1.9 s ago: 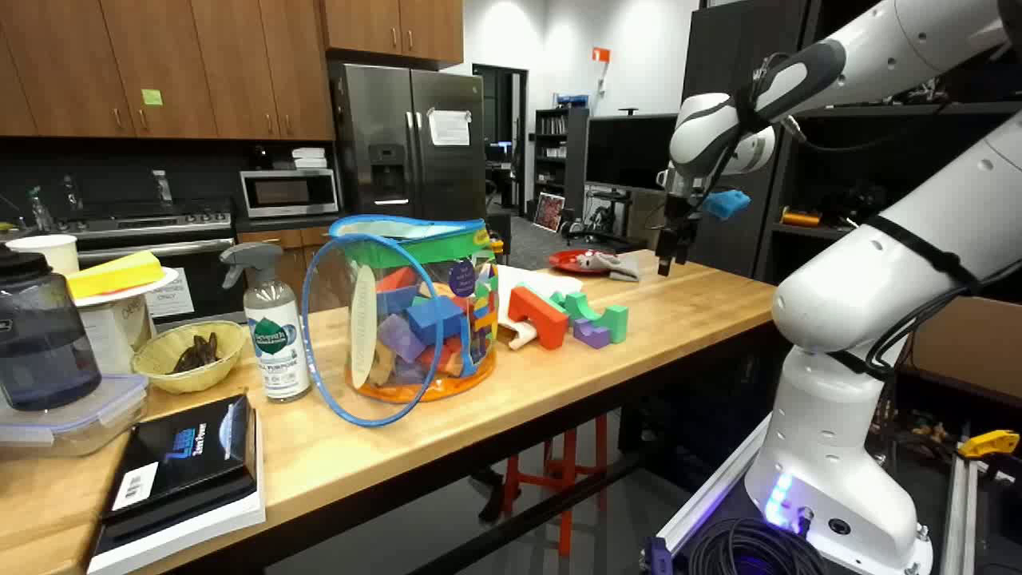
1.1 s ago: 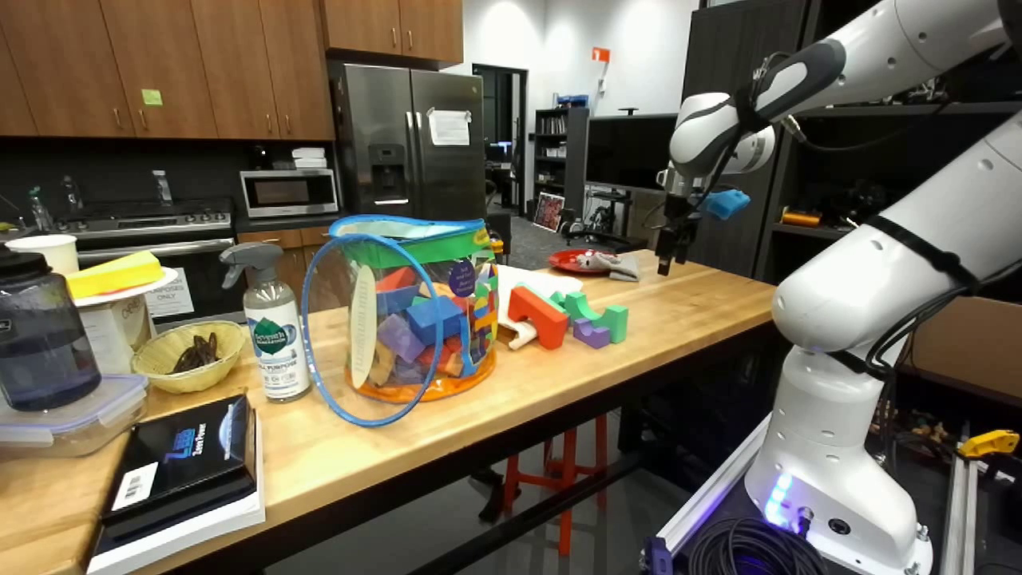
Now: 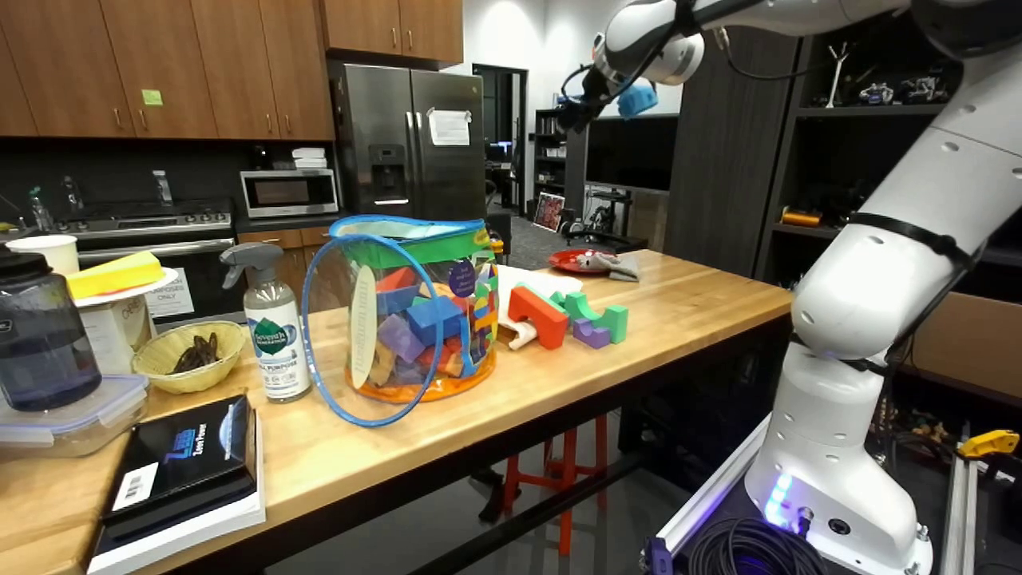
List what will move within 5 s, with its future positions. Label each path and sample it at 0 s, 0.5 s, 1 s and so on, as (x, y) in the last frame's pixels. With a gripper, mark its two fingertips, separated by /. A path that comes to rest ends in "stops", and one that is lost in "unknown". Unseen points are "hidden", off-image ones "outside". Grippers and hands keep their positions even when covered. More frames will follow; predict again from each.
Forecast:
gripper: (575, 134)/(557, 142) (509, 102)/(492, 108) (451, 73)/(435, 79) (416, 66)/(403, 66) (408, 89)/(401, 76) (423, 125)/(421, 110) (426, 131)/(423, 117) (442, 152)/(443, 144) (427, 170)/(434, 167) (410, 187)/(422, 184) (406, 200)/(415, 202)

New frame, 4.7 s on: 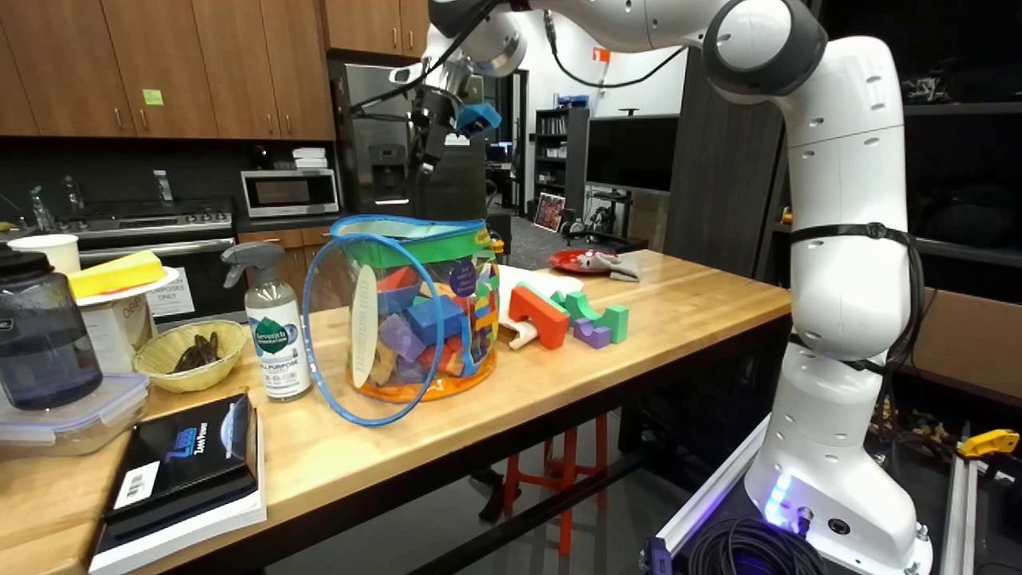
blue triangular foam block: (398, 299) (398, 299) (398, 299) (398, 299) (398, 299) (398, 299) (398, 299) (398, 301) (395, 301) (389, 299) (383, 280)
gripper: (410, 192)/(421, 189) (408, 208)/(417, 216) (431, 230)/(447, 237) (432, 232)/(448, 239) (423, 243)/(440, 250) (400, 258)/(417, 269) (386, 276)/(400, 290) (390, 289)/(406, 306) (391, 300)/(406, 315) (394, 301)/(405, 313) (400, 286)/(408, 294)

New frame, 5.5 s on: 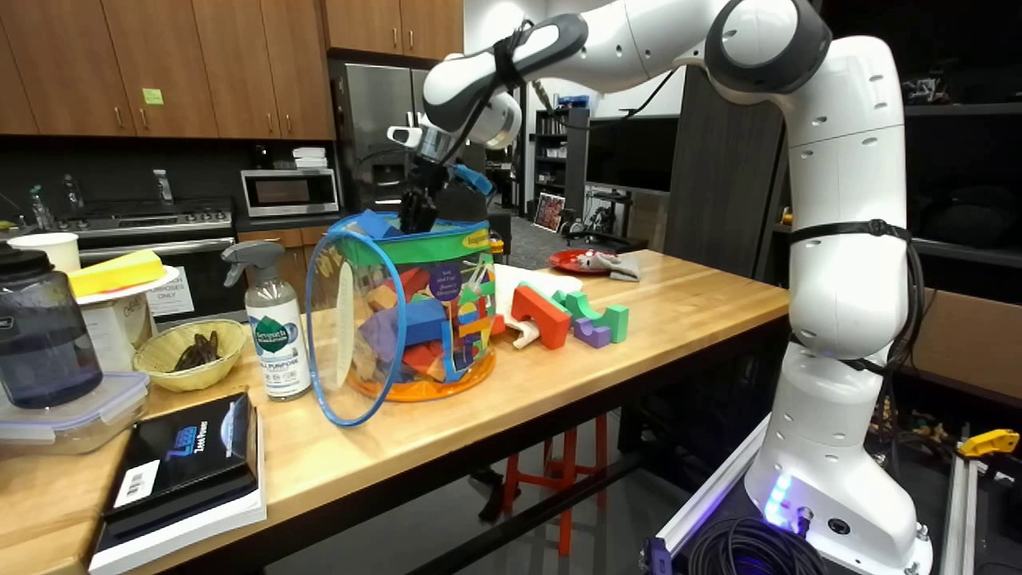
blue triangular foam block: (378, 233) (391, 217) (410, 280) (410, 280) (410, 280) (410, 280) (410, 280) (408, 279) (402, 278) stops
gripper: (401, 244)/(409, 252) (399, 206)/(406, 214) (401, 170)/(407, 178) (406, 159)/(413, 170) (404, 167)/(415, 182) (403, 191)/(414, 204) (397, 222)/(411, 232) (417, 268)/(433, 279) (412, 260)/(428, 279) (407, 259)/(422, 280) (395, 265)/(404, 284)

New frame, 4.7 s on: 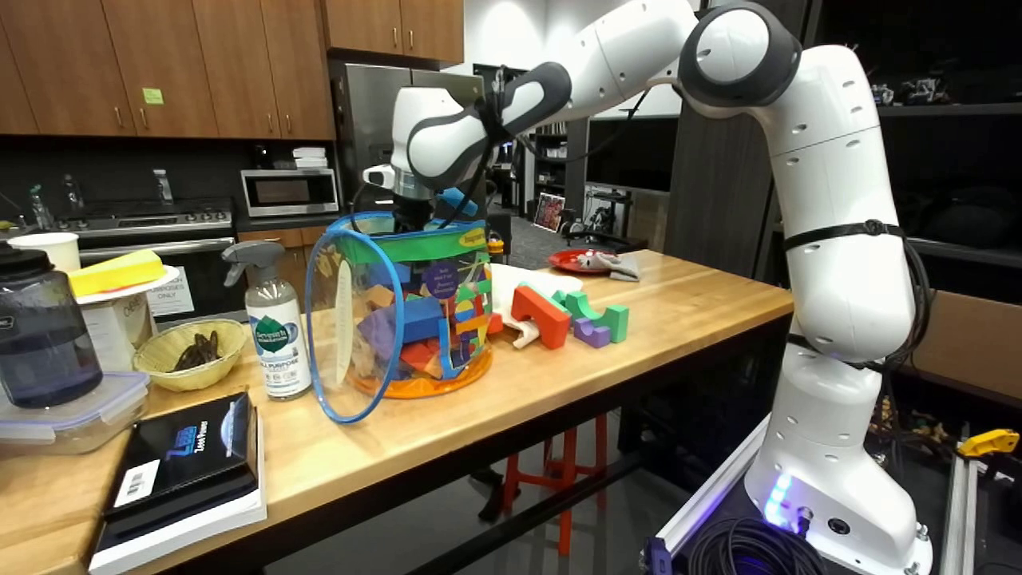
blue triangular foam block: (398, 276) (398, 276) (398, 276) (398, 276) (398, 278) (396, 270) (394, 262) (390, 235) (389, 200) (396, 188) (410, 220)
gripper: (403, 261)/(416, 282) (395, 265)/(404, 284) (404, 253)/(415, 274) (408, 261)/(420, 282) (413, 274)/(422, 288) (415, 277)/(420, 285) (416, 272)/(419, 278) (411, 231)/(414, 237) (403, 179)/(406, 185) (403, 149)/(405, 155) (446, 124)/(447, 131)

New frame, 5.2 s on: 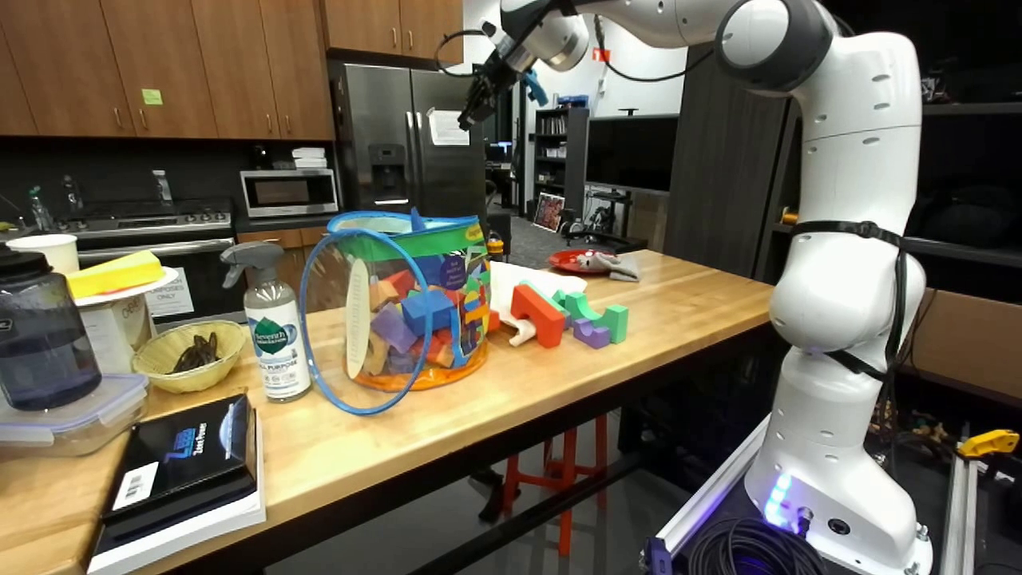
blue triangular foam block: (415, 240) (402, 280) stops
gripper: (460, 123)/(462, 129) (478, 122)/(481, 133) (478, 122)/(480, 133) (478, 122)/(480, 133) (478, 122)/(481, 133) (478, 122)/(481, 133) (478, 122)/(480, 134) (461, 101)/(467, 123) (414, 108)/(425, 131) (377, 127)/(394, 150) (357, 172)/(378, 191)

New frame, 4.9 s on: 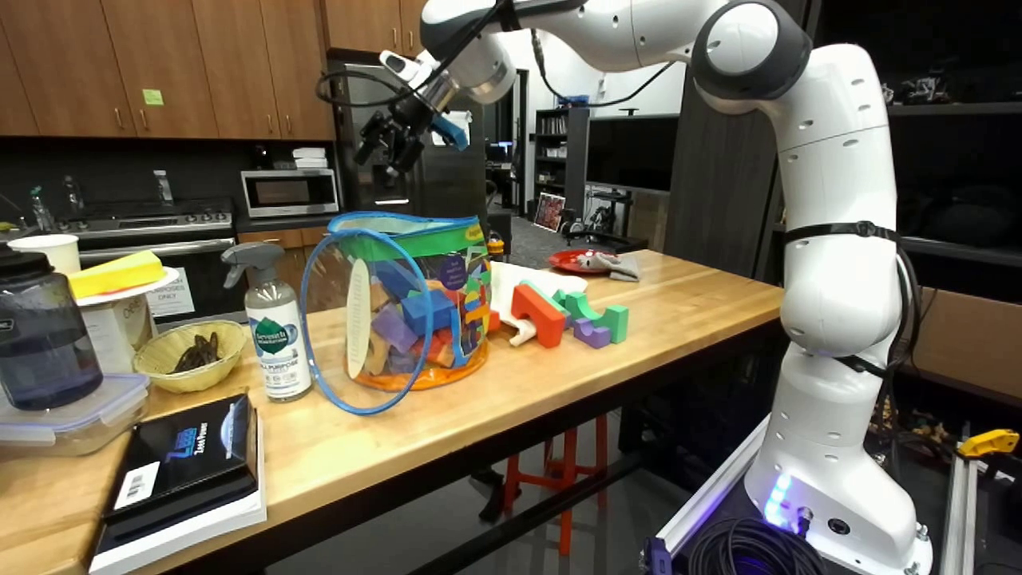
gripper: (358, 164)/(379, 183) (366, 211)/(389, 226) (411, 223)/(434, 236) (418, 233)/(442, 246) (419, 231)/(443, 244) (411, 214)/(434, 230) (382, 224)/(406, 240) (367, 239)/(395, 256) (367, 253)/(395, 268) (381, 257)/(408, 272) (381, 255)/(409, 271)

